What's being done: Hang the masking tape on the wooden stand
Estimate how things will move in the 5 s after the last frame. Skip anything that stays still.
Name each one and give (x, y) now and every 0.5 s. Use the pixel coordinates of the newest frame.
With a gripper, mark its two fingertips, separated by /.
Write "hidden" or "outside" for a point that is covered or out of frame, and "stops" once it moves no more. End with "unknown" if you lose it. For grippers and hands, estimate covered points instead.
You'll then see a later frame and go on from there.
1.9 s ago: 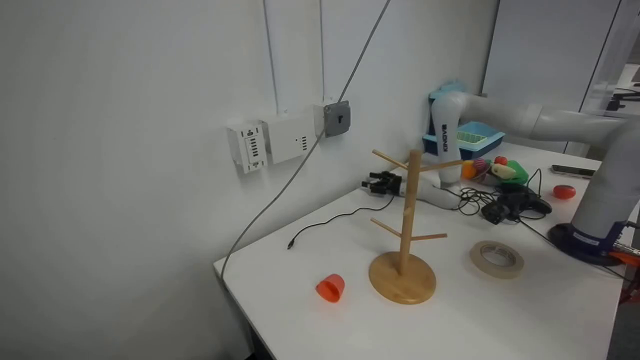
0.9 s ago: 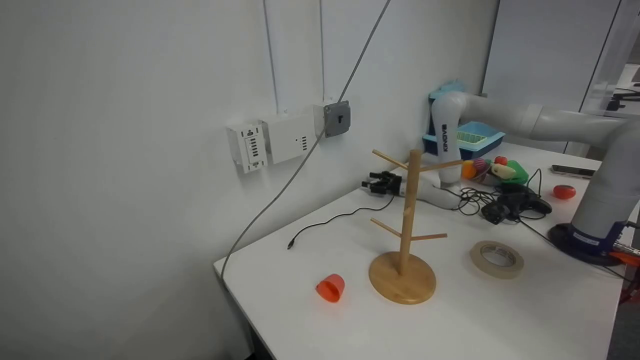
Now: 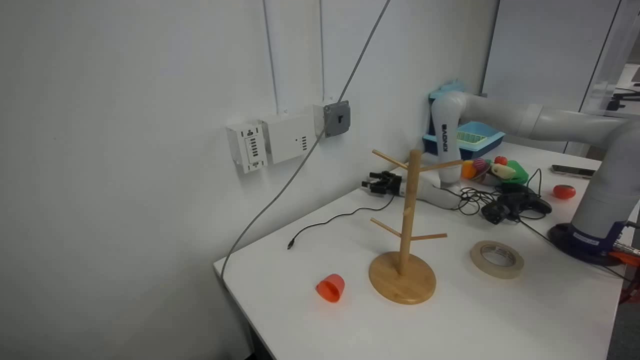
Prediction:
gripper: outside outside outside (634, 214)/(601, 227) (603, 183)/(563, 186) (605, 164)/(563, 164) (599, 169)/(558, 172) (569, 193)/(532, 202) (548, 189)/(513, 199) (542, 184)/(507, 193) (539, 191)/(505, 200)

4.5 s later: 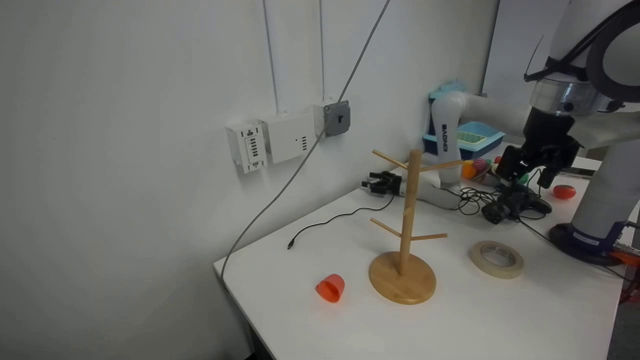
gripper: (542, 184)/(507, 193) (540, 190)/(506, 199) (527, 206)/(494, 215) (512, 219)/(480, 228) (503, 223)/(471, 231) (497, 230)/(465, 236) (495, 236)/(463, 239) (501, 243)/(469, 245) (502, 251)/(469, 252) (496, 258)/(469, 259) (487, 263)/(477, 264)

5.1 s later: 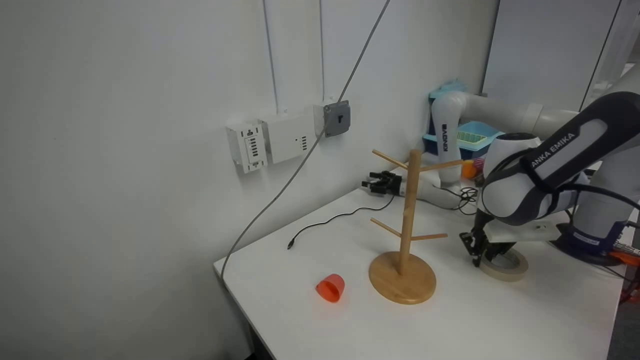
beige masking tape roll: (502, 262) (502, 252) (502, 238) (503, 228) (500, 222) (487, 228) (475, 232) (466, 240) (458, 246) (445, 249) (418, 246)
gripper: (486, 263)/(477, 263) (485, 253)/(476, 254) (486, 233)/(477, 234) (489, 222)/(481, 224) (483, 221)/(474, 223) (470, 226)/(462, 226) (459, 230)/(451, 230) (452, 238)/(444, 239) (445, 245)/(438, 245) (443, 247)/(431, 248) (454, 244)/(426, 246)

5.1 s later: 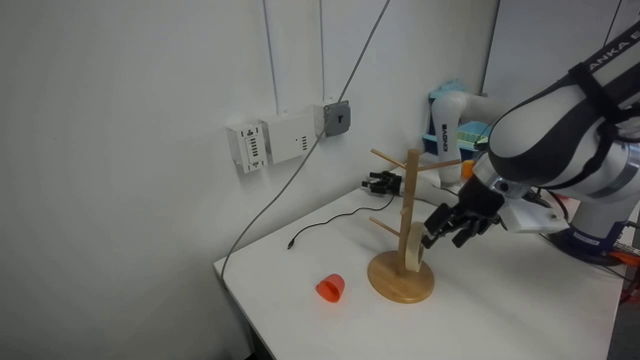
gripper: (455, 244)/(427, 245) (478, 238)/(451, 243) (491, 227)/(464, 232) (491, 201)/(464, 201) (493, 181)/(466, 178) stops

